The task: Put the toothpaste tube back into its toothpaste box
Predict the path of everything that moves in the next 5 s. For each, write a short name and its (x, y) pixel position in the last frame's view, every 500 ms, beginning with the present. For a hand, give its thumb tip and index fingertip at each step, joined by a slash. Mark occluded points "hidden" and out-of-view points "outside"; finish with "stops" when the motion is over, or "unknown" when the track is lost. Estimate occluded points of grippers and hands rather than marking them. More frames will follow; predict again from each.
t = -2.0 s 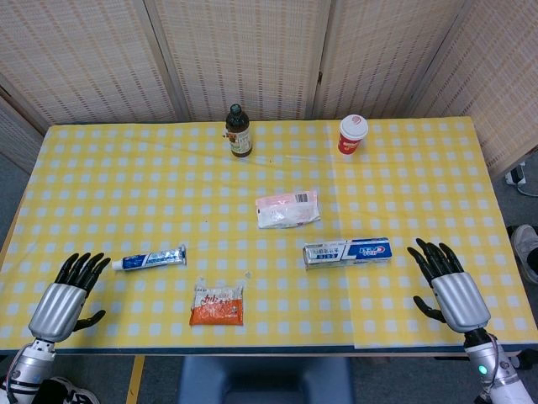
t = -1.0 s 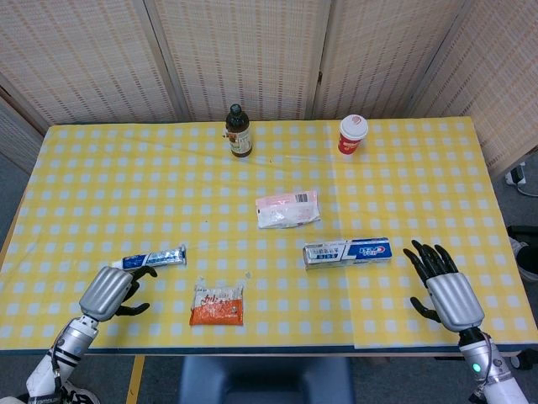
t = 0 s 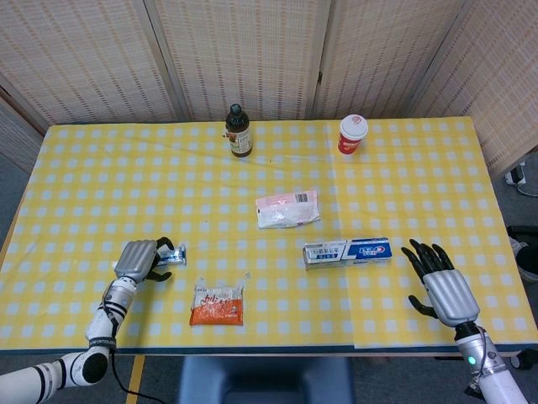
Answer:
blue and white toothpaste tube: (150, 259) (150, 259) (151, 258) (157, 260) (167, 268) (175, 268) (176, 268) (176, 257) (187, 240) (198, 234) (211, 235)
blue and silver toothpaste box: (347, 252) (347, 252) (347, 252) (347, 252) (347, 252) (347, 252) (347, 258) (337, 255) (308, 255) (279, 257) (255, 260)
left robot hand: (171, 274)/(174, 249) (172, 269)/(174, 246) (173, 263)/(174, 247) (171, 263)/(169, 247) (170, 272)/(166, 251) (171, 273)/(168, 250) (171, 273)/(167, 249) (171, 263)/(167, 237) (179, 245)/(173, 216) (192, 237)/(184, 207) (206, 241)/(198, 210)
right robot hand: (409, 296)/(402, 248) (412, 293)/(405, 244) (411, 295)/(403, 246) (392, 295)/(381, 247) (368, 279)/(356, 233) (357, 271)/(345, 231) (356, 268)/(348, 243) (346, 266)/(342, 241) (314, 266)/(314, 240) (285, 268)/(284, 243) (260, 271)/(260, 246)

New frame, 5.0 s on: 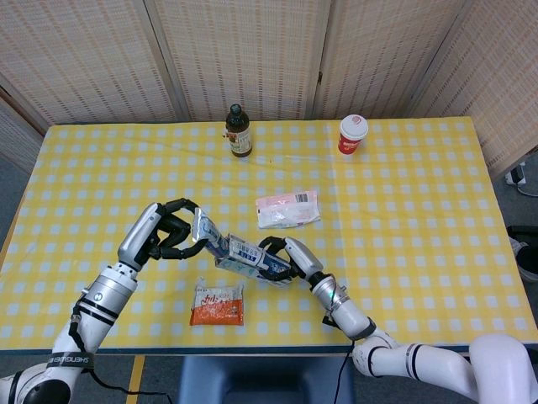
blue and white toothpaste tube: (211, 235) (208, 233) (204, 228) (201, 221) (204, 222) (209, 227) hidden hidden hidden hidden hidden
blue and silver toothpaste box: (255, 260) (251, 255) (250, 252) (250, 250) (250, 247) (249, 249) (251, 251) (267, 254) (298, 257) (308, 263) (308, 263)
left robot hand: (206, 241)/(198, 210) (205, 239)/(198, 209) (202, 232)/(193, 203) (194, 224)/(183, 193) (194, 226)/(183, 197) (203, 235)/(193, 194) (206, 241)/(192, 173) (176, 236)/(167, 175) (133, 248)/(139, 201) (125, 271)/(133, 221) (109, 283)/(112, 230)
right robot hand: (260, 271)/(260, 246) (257, 268)/(256, 242) (260, 264)/(258, 237) (259, 263)/(258, 235) (259, 262)/(257, 233) (258, 264)/(255, 234) (260, 266)/(256, 236) (276, 266)/(270, 239) (307, 267)/(301, 242) (320, 272)/(312, 244) (359, 274)/(350, 227)

